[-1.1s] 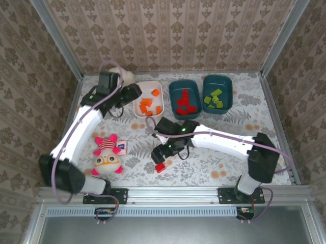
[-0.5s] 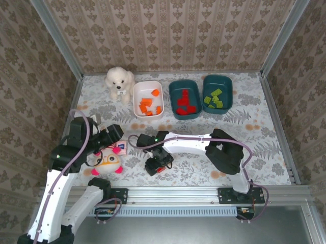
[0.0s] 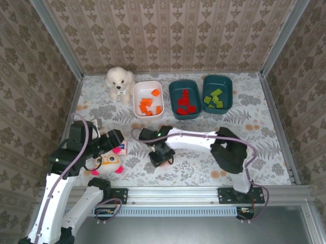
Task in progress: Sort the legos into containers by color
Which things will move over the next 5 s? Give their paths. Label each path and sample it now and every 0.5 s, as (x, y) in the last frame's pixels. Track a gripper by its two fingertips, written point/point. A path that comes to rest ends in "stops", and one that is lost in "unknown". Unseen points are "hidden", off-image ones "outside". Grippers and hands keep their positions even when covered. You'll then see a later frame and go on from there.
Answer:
red lego brick: (164, 163) (170, 133) (176, 103) (178, 92) (177, 93) stops
robot's left gripper: (110, 142)/(121, 136) (134, 133)/(144, 127) (137, 122)/(147, 117) (136, 120)/(147, 115) (132, 117)/(143, 112) (123, 126)/(134, 120) (105, 131)/(122, 121) (89, 132)/(107, 128) (93, 119)/(111, 117) stops
robot's right gripper: (158, 163)/(164, 159) (173, 94)/(180, 95) (175, 89)/(181, 92) (175, 88)/(181, 93) (175, 85)/(183, 90) (191, 107)/(210, 110) (213, 110)/(234, 115) (222, 120)/(241, 122) (222, 116)/(240, 118) (222, 110)/(240, 112) (222, 111)/(240, 113)

